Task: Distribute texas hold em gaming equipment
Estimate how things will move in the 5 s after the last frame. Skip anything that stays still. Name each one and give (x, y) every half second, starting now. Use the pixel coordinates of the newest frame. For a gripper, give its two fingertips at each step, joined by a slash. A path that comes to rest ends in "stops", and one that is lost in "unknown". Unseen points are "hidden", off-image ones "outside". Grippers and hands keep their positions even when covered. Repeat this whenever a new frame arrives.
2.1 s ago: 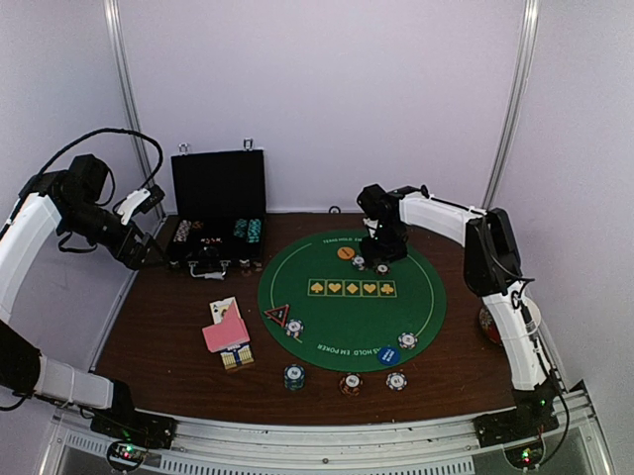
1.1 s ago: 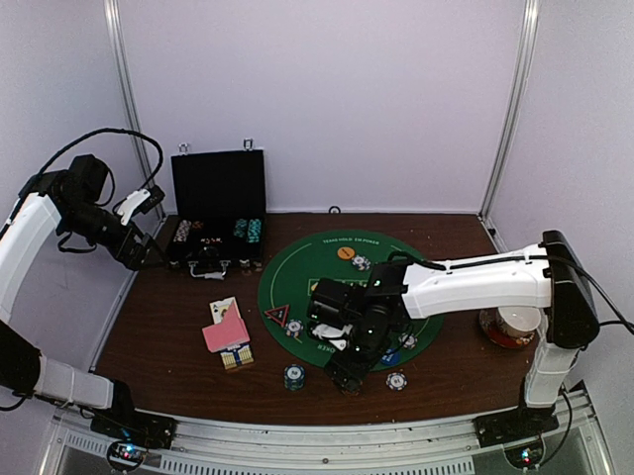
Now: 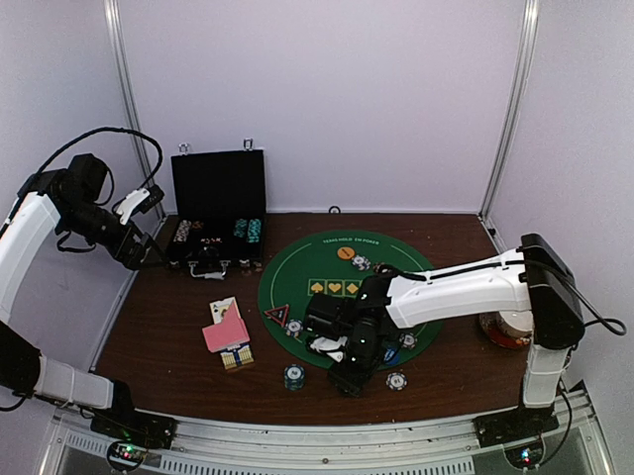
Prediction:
robot's right gripper: (343, 395)/(357, 378) (342, 391)/(355, 373) (341, 394)/(357, 372) (343, 393)/(355, 377) (341, 384)/(351, 370) (314, 336)/(325, 326) (309, 337)/(320, 327) (316, 346)/(338, 326) (338, 391)/(358, 367) (337, 396)/(351, 379) (340, 393)/(349, 381)

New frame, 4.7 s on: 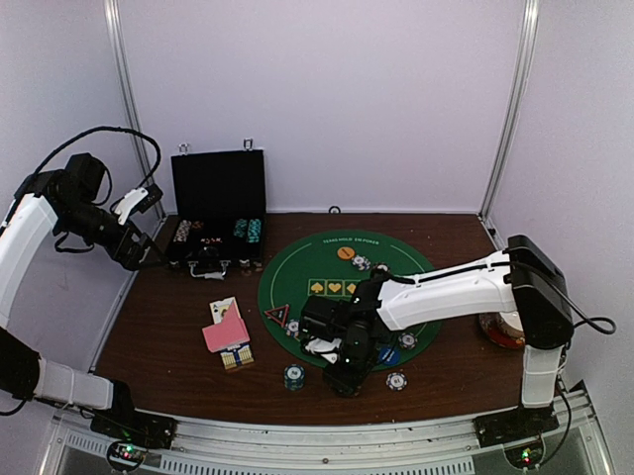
brown poker chips: hidden hidden (371, 335) (412, 322) (424, 321) (425, 326) stops
robot's right gripper: (338, 395)/(350, 381) (341, 392)/(351, 380) (353, 347)/(364, 337) (410, 316)/(423, 311) (418, 325)/(432, 320) (394, 298)/(422, 288) (286, 358)/(309, 330) (284, 380)/(302, 353) (288, 383)/(300, 363) stops

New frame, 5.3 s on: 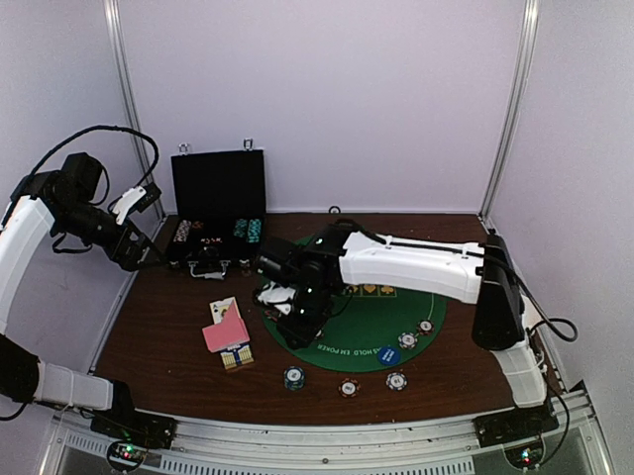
robot's right gripper: (294, 345)/(304, 332) (334, 263)/(346, 257) (335, 277)/(348, 271) (325, 279)/(345, 269) (280, 327)/(302, 303) (286, 384)/(301, 357) (288, 388)/(300, 367) (289, 386)/(298, 369) (291, 385)/(298, 370) (293, 356)/(302, 342) (327, 348)/(337, 336)

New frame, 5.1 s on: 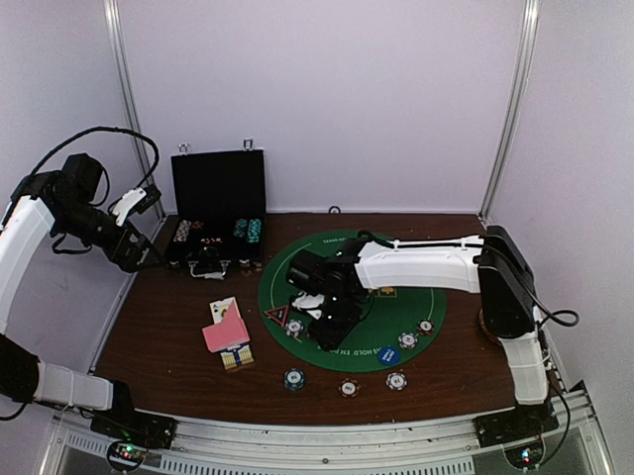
robot's left gripper: (146, 245)/(164, 263) (146, 245)/(164, 263) (146, 245)/(164, 263) (147, 245)/(164, 263) (146, 245)/(164, 263) (145, 246)/(163, 264) (145, 246)/(163, 264) (145, 251)/(163, 270) (145, 256)/(163, 276) (147, 264)/(164, 284) (161, 292)/(173, 316)
robot's right gripper: (326, 348)/(336, 336) (317, 352)/(327, 341) (315, 354)/(325, 343) (311, 351)/(329, 333) (281, 377)/(298, 350) (288, 392)/(301, 369) (291, 389)/(299, 375) (294, 373)/(303, 359) (362, 350)/(373, 340) (365, 340)/(377, 331) (370, 346)/(385, 335)

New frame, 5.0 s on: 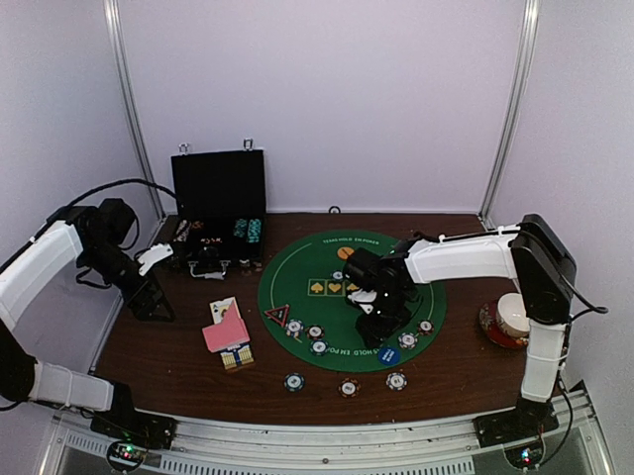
robot's left gripper: (162, 294)/(174, 318) (191, 315)/(199, 344) (206, 316)/(216, 346) (209, 321)/(218, 351) (208, 325)/(217, 354) (210, 326)/(218, 356) (209, 330)/(217, 360) (209, 333)/(217, 360) (211, 337)/(217, 354) (211, 335)/(217, 354) (209, 330)/(214, 349)
robot's right gripper: (369, 346)/(386, 334) (352, 314)/(386, 296) (353, 297)/(390, 283) (356, 299)/(393, 285) (356, 300)/(393, 285) (356, 300)/(393, 286) (358, 304)/(395, 289) (358, 306)/(395, 292) (357, 309)/(392, 297) (356, 310)/(389, 298) (349, 308)/(382, 298)

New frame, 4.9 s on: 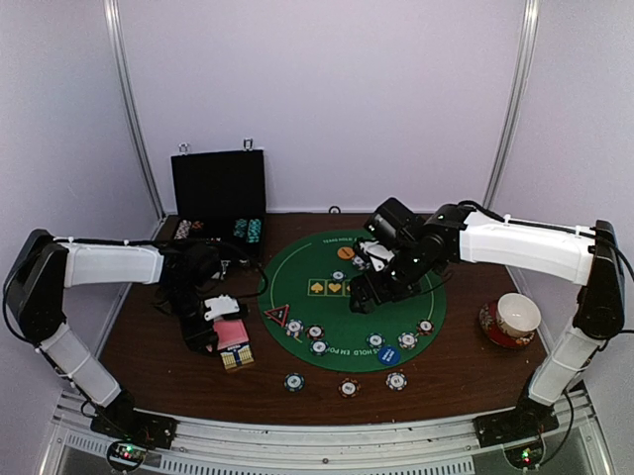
red-backed deck of cards: (228, 333) (233, 302) (239, 289) (242, 286) (246, 284) (248, 282) (251, 279) stops
robot's left gripper: (208, 334)/(214, 353) (214, 305)/(219, 325) (221, 292)/(226, 312) (225, 290)/(228, 311) (229, 288)/(231, 309) (233, 279)/(237, 309) (244, 277)/(247, 303) (247, 279)/(249, 300) (247, 279)/(249, 301) (246, 274)/(249, 306) (251, 274)/(253, 301)
robot's right gripper: (352, 309)/(385, 298) (326, 294)/(358, 295) (279, 276)/(302, 297) (256, 270)/(271, 293) (246, 273)/(254, 291) (246, 281)/(247, 286) stops

